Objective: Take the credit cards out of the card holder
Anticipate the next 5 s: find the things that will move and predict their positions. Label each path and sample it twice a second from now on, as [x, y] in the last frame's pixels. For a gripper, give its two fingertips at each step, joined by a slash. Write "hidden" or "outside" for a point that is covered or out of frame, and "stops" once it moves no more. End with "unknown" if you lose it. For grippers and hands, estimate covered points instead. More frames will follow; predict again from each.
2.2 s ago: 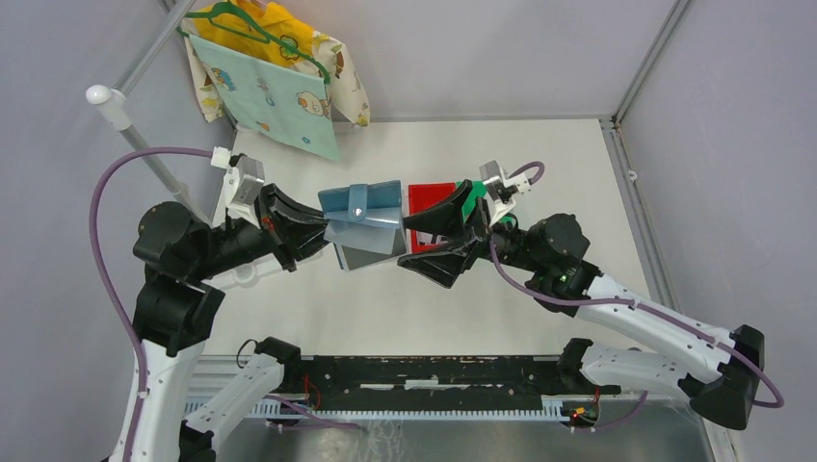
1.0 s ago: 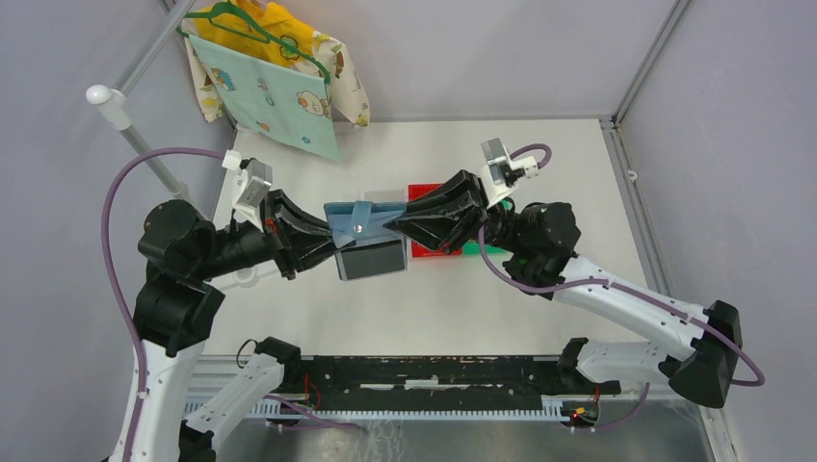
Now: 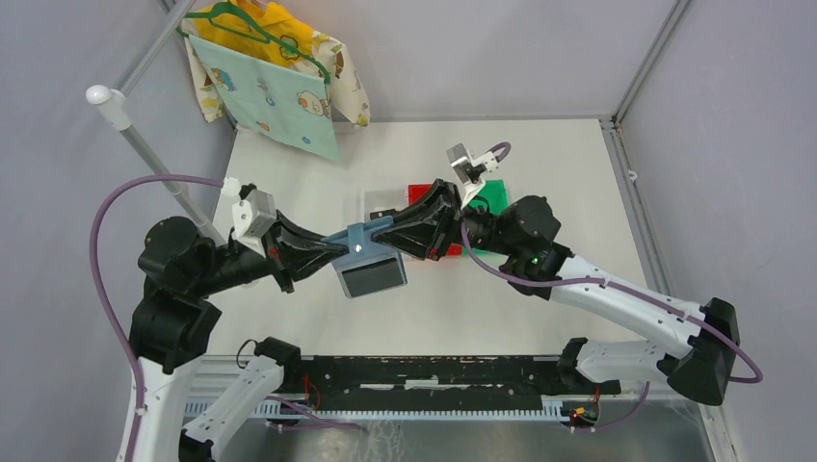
blue card holder: [366, 257] [365, 276] [361, 280] [358, 271] [365, 258] [370, 252] [371, 251] [374, 254] [375, 265] [375, 273] [375, 278]
black card: [371, 276] [367, 293] [362, 298] [355, 289] [354, 277] [359, 270] [362, 267] [364, 264] [361, 269] [359, 275] [361, 280]
robot's left gripper: [350, 243]/[350, 243] [358, 266]/[358, 266] [355, 273]/[355, 273] [346, 255]/[357, 297] [355, 267]/[358, 297] [360, 273]/[360, 293] [361, 271]/[361, 279] [360, 248]/[362, 254] [353, 262]/[356, 267] [350, 283]/[350, 289] [352, 284]/[352, 291]
robot's right gripper: [372, 234]/[372, 228] [366, 267]/[362, 233] [361, 293]/[359, 282] [365, 262]/[365, 262] [374, 249]/[374, 249] [383, 241]/[383, 241] [385, 240]/[385, 240] [394, 234]/[396, 218] [394, 222]/[416, 196] [385, 271]/[388, 232] [375, 296]/[368, 264]

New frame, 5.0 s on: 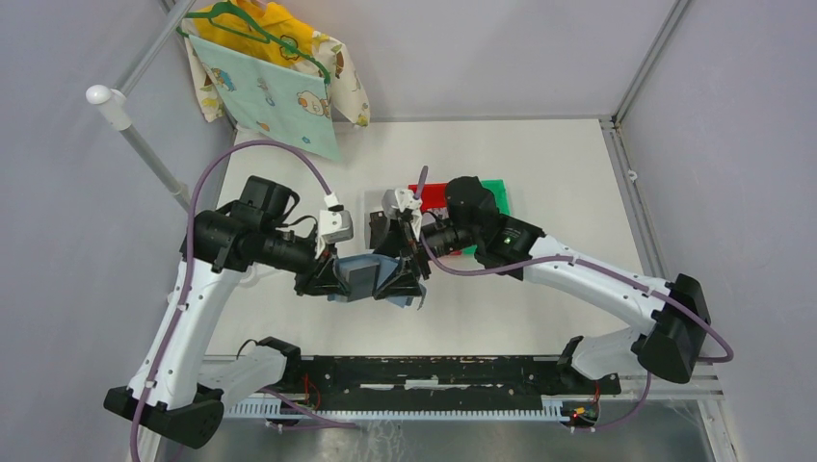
blue card holder: [375, 278] [375, 282] [376, 277] [379, 260] [379, 244] [379, 238] [376, 239] [374, 243] stops
black card: [361, 281] [361, 285] [363, 279] [367, 259] [370, 245] [370, 240] [370, 243] [368, 249] [368, 254] stops
robot's left gripper: [352, 284]/[352, 291] [353, 274]/[353, 312] [366, 275]/[364, 304] [365, 260]/[367, 265] [366, 246]/[369, 250] [369, 245]/[372, 249] [371, 250]/[373, 255] stops
robot's right gripper: [374, 295]/[368, 266] [366, 281]/[366, 280] [372, 276]/[372, 274] [387, 264]/[384, 225] [402, 251]/[400, 221] [390, 260]/[387, 241] [387, 258]/[383, 246] [381, 250]/[380, 248] [385, 254]/[385, 254] [390, 259]/[388, 253] [380, 256]/[379, 255]

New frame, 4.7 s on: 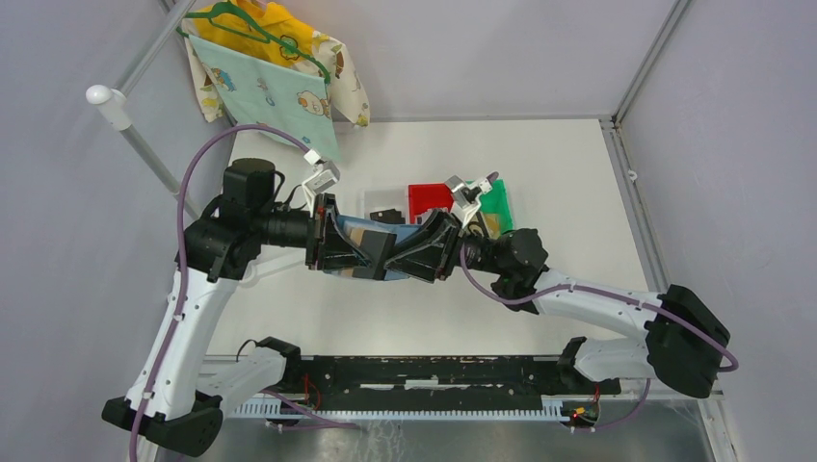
blue card holder: [373, 249] [371, 245] [360, 231] [353, 235] [355, 244] [359, 246] [359, 244] [362, 244] [367, 253] [374, 262] [381, 270]
black card: [373, 254] [381, 248] [417, 222] [407, 205] [386, 206] [381, 215] [386, 222] stops
robot's left gripper: [373, 258]/[374, 263] [373, 253]/[373, 258] [363, 240]/[366, 245] [334, 237]/[338, 243] [339, 247]/[343, 254] [343, 248]/[346, 255] [343, 245]/[346, 252] [349, 245]/[352, 252] [360, 255]/[361, 261] [364, 264]/[365, 269] [363, 256]/[366, 272]
robot's right gripper: [384, 261]/[382, 253] [388, 252]/[388, 252] [434, 226]/[434, 226] [417, 203]/[417, 203] [387, 217]/[387, 217] [381, 216]/[382, 216] [383, 206]/[402, 201] [418, 198]/[436, 178] [388, 260]/[389, 234] [377, 263]/[377, 255] [384, 265]/[384, 265]

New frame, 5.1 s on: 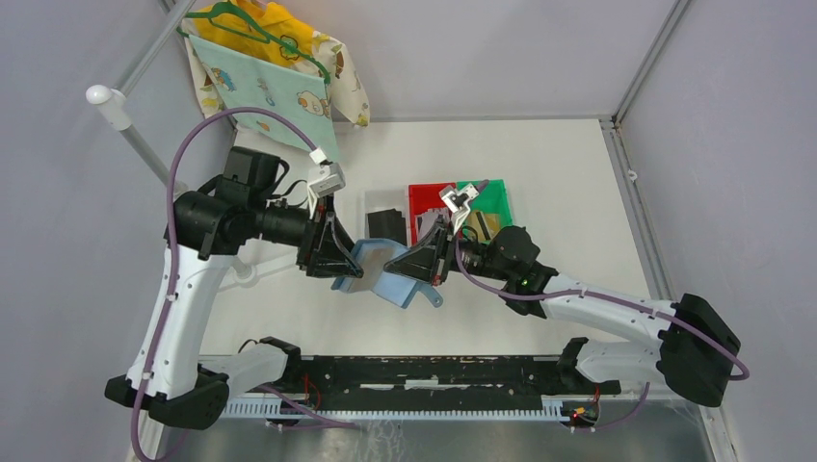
blue card holder: [383, 272] [382, 267] [385, 272] [387, 269] [389, 266] [376, 261] [370, 256] [372, 254] [375, 250] [377, 262] [379, 265]
gold card with black stripe: hidden hidden hidden hidden [391, 272] [383, 268] [378, 263] [377, 260] [375, 257] [383, 270] [379, 274]
robot's left gripper: [362, 257]/[364, 272] [360, 252]/[363, 267] [363, 261]/[364, 270] [363, 252]/[366, 266] [365, 265]/[366, 285] [358, 250]/[366, 285] [358, 247]/[368, 280] [354, 240]/[369, 267] [352, 237]/[364, 258] [356, 242]/[361, 251] [358, 253]/[360, 260]
robot's right gripper: [386, 263]/[386, 263] [388, 262]/[388, 262] [389, 264]/[389, 264] [390, 265]/[390, 265] [382, 252]/[382, 252] [376, 249]/[376, 249] [371, 244]/[371, 244] [373, 240]/[373, 240] [378, 243]/[378, 243] [376, 253]/[376, 253] [403, 243]/[417, 221]

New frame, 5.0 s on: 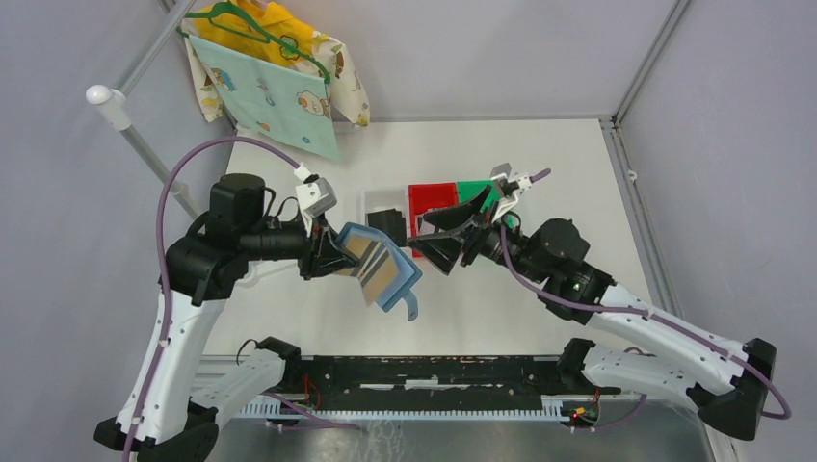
blue card holder: [379, 265] [381, 263] [388, 270] [387, 283] [384, 272] [382, 261] [373, 248] [369, 243] [371, 243] [369, 247] [368, 250]
gold card with black stripe: [379, 274] [389, 275] [396, 282] [397, 295] [396, 283] [394, 271] [384, 258] [381, 252] [383, 251] [381, 255] [379, 260]
robot's left gripper: [358, 253]/[360, 260] [358, 250]/[360, 257] [367, 261]/[368, 267] [369, 264]/[369, 283] [367, 282]/[366, 288] [363, 261]/[365, 266] [361, 243]/[364, 247] [360, 245]/[363, 249] [361, 250]/[364, 254] [363, 254]/[364, 258] [363, 257]/[365, 262]
robot's right gripper: [408, 239]/[423, 215] [384, 244]/[393, 217] [372, 251]/[373, 245] [373, 264]/[372, 261] [370, 264]/[370, 261] [393, 234]/[399, 212] [383, 257]/[386, 240] [377, 263]/[378, 251] [381, 266]/[380, 257] [377, 267]/[374, 259] [369, 266]/[368, 264]

